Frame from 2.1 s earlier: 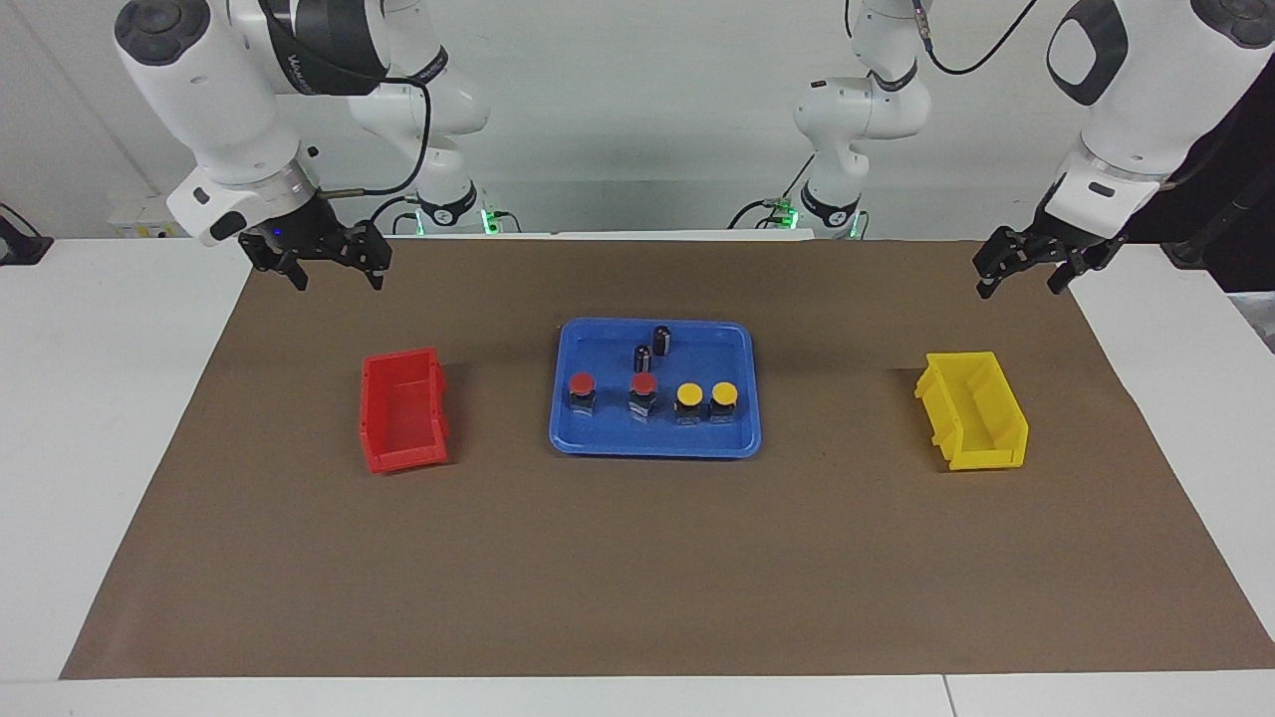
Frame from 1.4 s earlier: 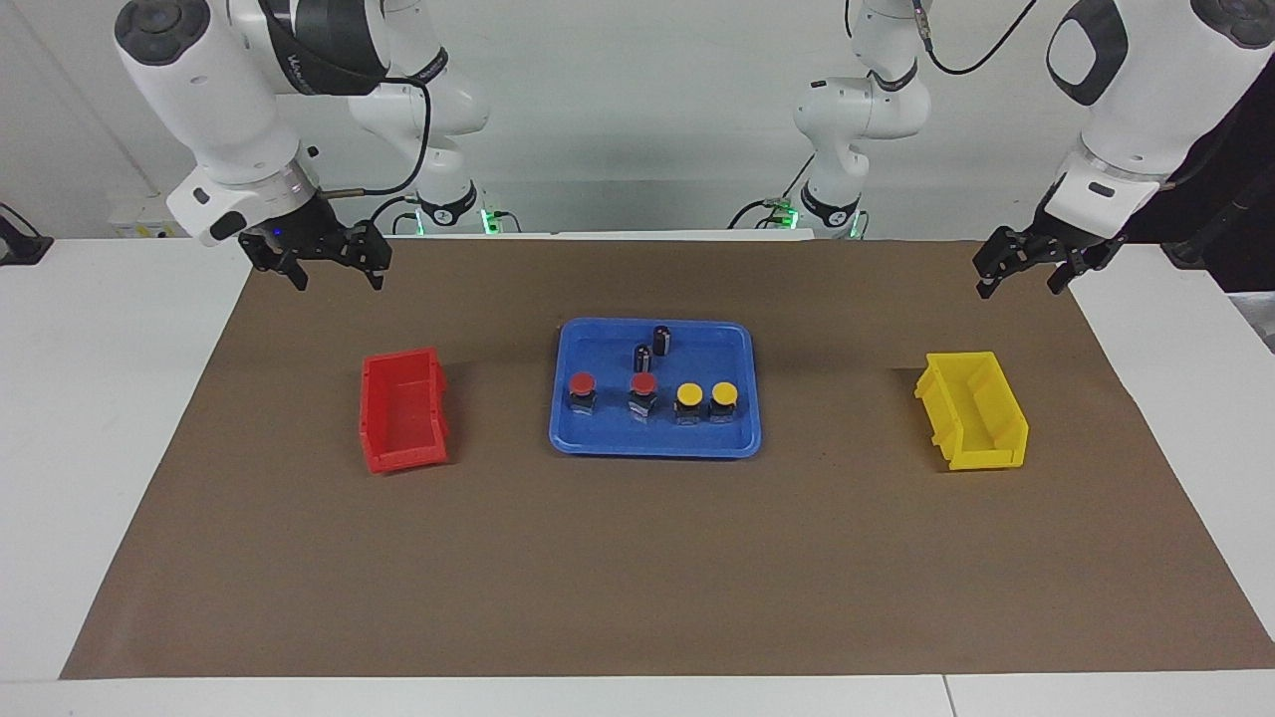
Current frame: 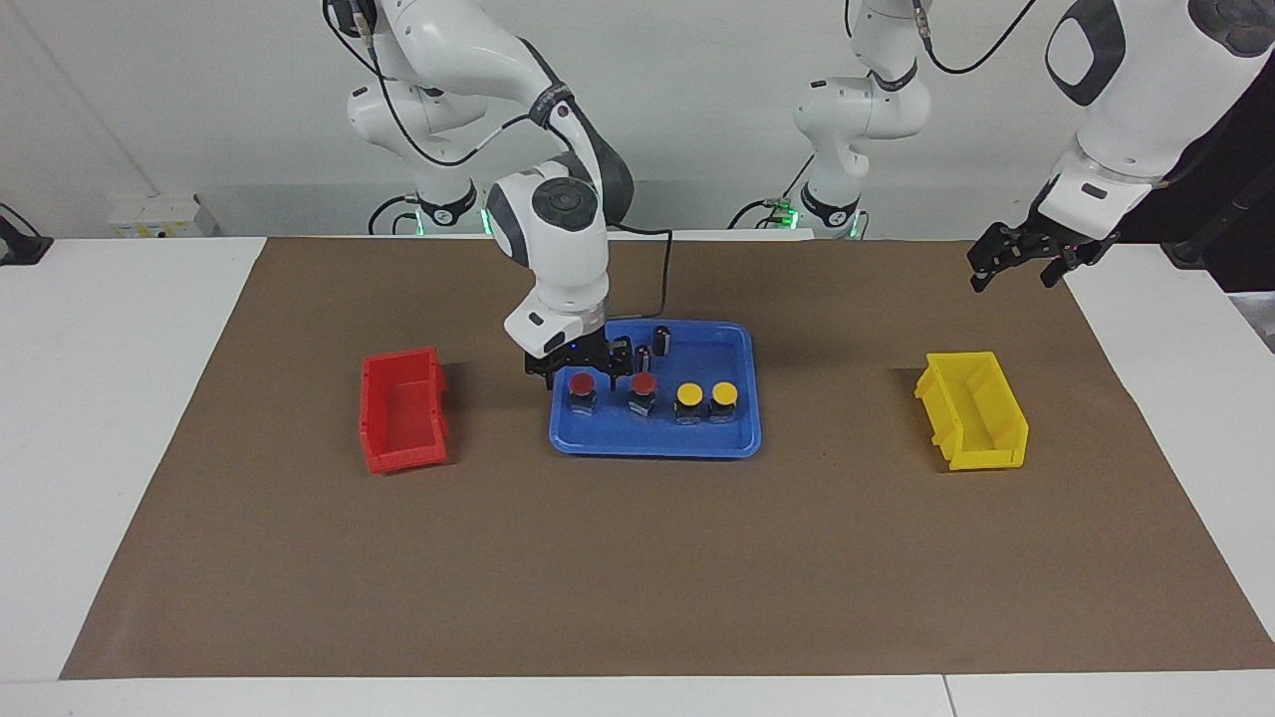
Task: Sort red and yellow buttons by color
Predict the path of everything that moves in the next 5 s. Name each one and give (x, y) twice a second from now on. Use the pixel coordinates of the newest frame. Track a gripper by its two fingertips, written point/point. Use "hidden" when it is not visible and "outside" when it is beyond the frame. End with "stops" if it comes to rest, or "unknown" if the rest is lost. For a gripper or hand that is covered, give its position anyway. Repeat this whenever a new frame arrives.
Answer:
red button: (582, 394) (582, 394) (578, 393) (522, 381) (391, 369) (398, 387) stops
yellow button: (723, 402) (723, 402) (723, 402) (723, 402) (723, 402) (723, 402) (723, 402) (738, 396) (829, 375) (1001, 366) (995, 376)
robot's left gripper: (982, 285)/(1046, 280) (975, 284)/(1038, 277) (967, 279)/(1029, 272) (873, 328)/(925, 318) (750, 389)/(788, 377) (720, 397)/(759, 386) (713, 396)/(751, 385) (715, 407)/(739, 401) (812, 370)/(837, 364) (1019, 361)/(1044, 360) (989, 374)/(1012, 374)
robot's right gripper: (552, 387)/(609, 389) (563, 390)/(607, 390) (571, 392)/(595, 392) (495, 373)/(522, 373) (368, 368)/(396, 364) (381, 382)/(407, 378) (389, 389)/(414, 384) (387, 388)/(411, 384) (379, 387)/(413, 381) (416, 362)/(462, 357) (585, 376)/(634, 376)

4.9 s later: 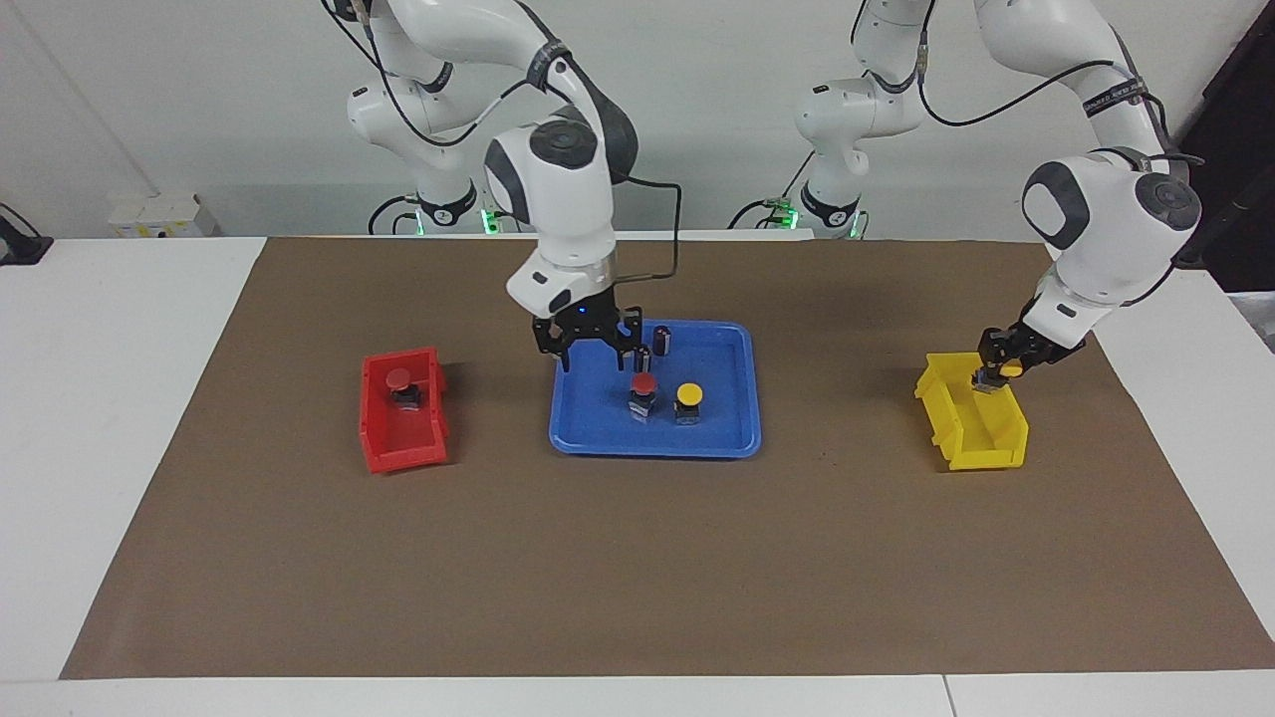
red button: (641, 396) (641, 396) (641, 396) (637, 396) (565, 394) (408, 392) (407, 410) (401, 418) stops
yellow button: (998, 374) (986, 381) (973, 387) (964, 392) stops
yellow button: (687, 402) (687, 402) (687, 402) (687, 402) (687, 402) (687, 402) (687, 402) (689, 404) (756, 385) (955, 392) (1002, 411)
robot's left gripper: (993, 373)/(1017, 373) (971, 387)/(994, 387) (956, 395)/(979, 394) (956, 389)/(993, 389) (914, 375)/(970, 368) (706, 368)/(761, 359) (666, 399)/(718, 391) (673, 402)/(704, 397) (737, 385)/(762, 378) (962, 383)/(989, 381) (999, 405)/(1024, 403)
robot's right gripper: (567, 369)/(617, 368) (616, 385)/(662, 385) (622, 387)/(663, 387) (631, 392)/(655, 391) (550, 386)/(576, 386) (389, 389)/(418, 384) (388, 407)/(415, 402) (380, 417)/(407, 410) (387, 417)/(413, 410) (387, 417)/(413, 410) (363, 406)/(411, 394)

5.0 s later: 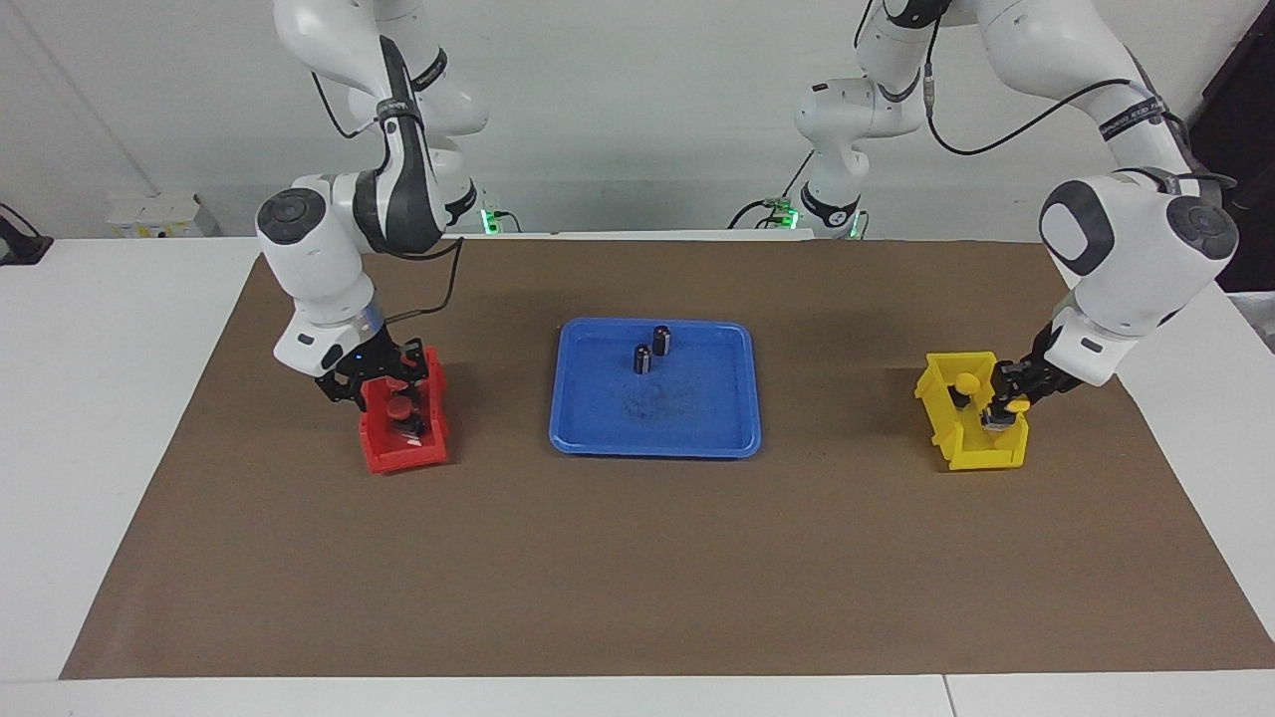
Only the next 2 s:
yellow button: (1006, 412) (989, 421) stops
robot's left gripper: (995, 406)/(1020, 403) (976, 417)/(999, 415) (972, 423)/(1003, 420) (988, 406)/(1028, 403) (1005, 316)/(1069, 316)
robot's right gripper: (359, 403)/(409, 390) (304, 297)/(376, 289) (245, 275)/(319, 273) stops

